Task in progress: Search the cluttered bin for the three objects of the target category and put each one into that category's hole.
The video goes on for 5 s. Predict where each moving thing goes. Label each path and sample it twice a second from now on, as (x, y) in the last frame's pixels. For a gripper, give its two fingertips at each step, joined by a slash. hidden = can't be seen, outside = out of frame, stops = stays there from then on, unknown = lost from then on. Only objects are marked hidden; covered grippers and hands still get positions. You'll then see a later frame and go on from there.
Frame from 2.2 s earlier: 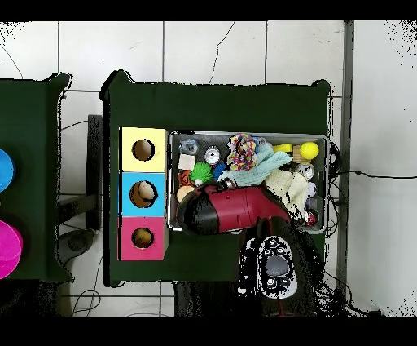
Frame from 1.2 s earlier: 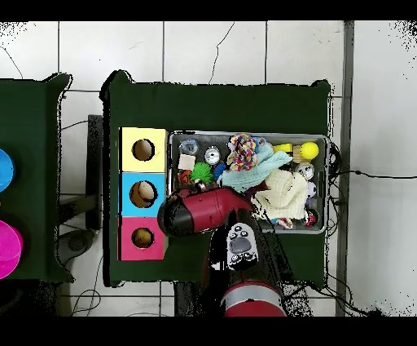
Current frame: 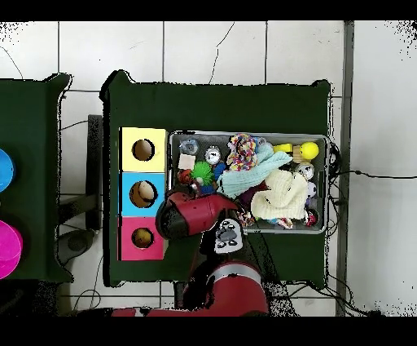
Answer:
orange striped toy tiger: (186, 178) (186, 178) (186, 178) (186, 177) (186, 176) (186, 175) (186, 173) (193, 169) (208, 166) (198, 176) (173, 190)
robot gripper: (179, 182)/(199, 185) (179, 180)/(199, 185) (179, 179)/(199, 184) (179, 178)/(198, 184) (180, 178)/(194, 182) (180, 178)/(194, 181) (181, 175)/(194, 179) (187, 171)/(200, 174) (201, 168)/(214, 172) (192, 178)/(205, 182) (167, 192)/(180, 196)

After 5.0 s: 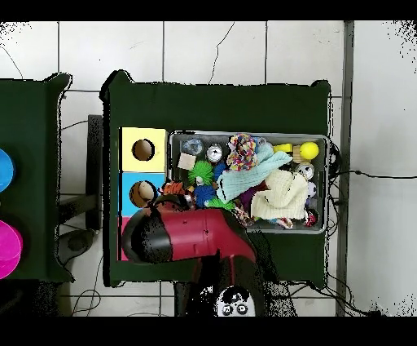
orange striped toy tiger: (173, 190) (153, 200) (161, 229) (169, 243) hidden hidden hidden hidden hidden hidden hidden
robot gripper: (167, 192)/(180, 196) (147, 202)/(160, 206) (153, 228)/(164, 236) (162, 241)/(170, 251) (158, 244)/(164, 256) (154, 243)/(159, 255) (148, 239)/(154, 251) (144, 236)/(149, 248) (141, 237)/(146, 249) stops

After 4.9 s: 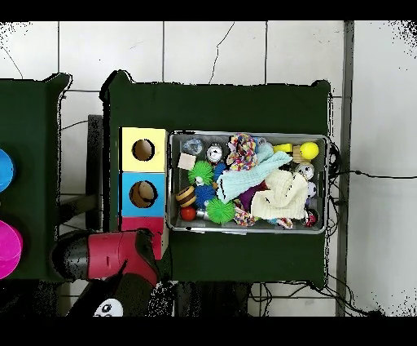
orange striped toy tiger: hidden (150, 238) (152, 229) (152, 227) (151, 227) (148, 229) (146, 230) (145, 230) (144, 234) (144, 240) (145, 241)
robot gripper: (139, 238)/(145, 249) (145, 232)/(150, 244) (147, 224)/(152, 237) (147, 222)/(152, 235) (146, 222)/(151, 235) (144, 224)/(148, 237) (143, 225)/(147, 237) (142, 225)/(147, 238) (141, 229)/(145, 242) (141, 235)/(145, 247) (142, 235)/(146, 248)

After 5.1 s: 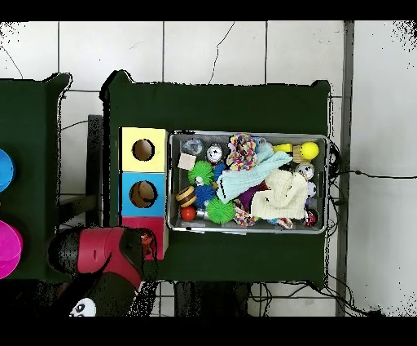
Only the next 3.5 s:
robot gripper: (142, 236)/(147, 248) (143, 236)/(147, 249) (143, 236)/(147, 249) (143, 231)/(148, 253) (143, 230)/(149, 253) (143, 230)/(149, 252) (146, 227)/(152, 249) (151, 224)/(158, 245)

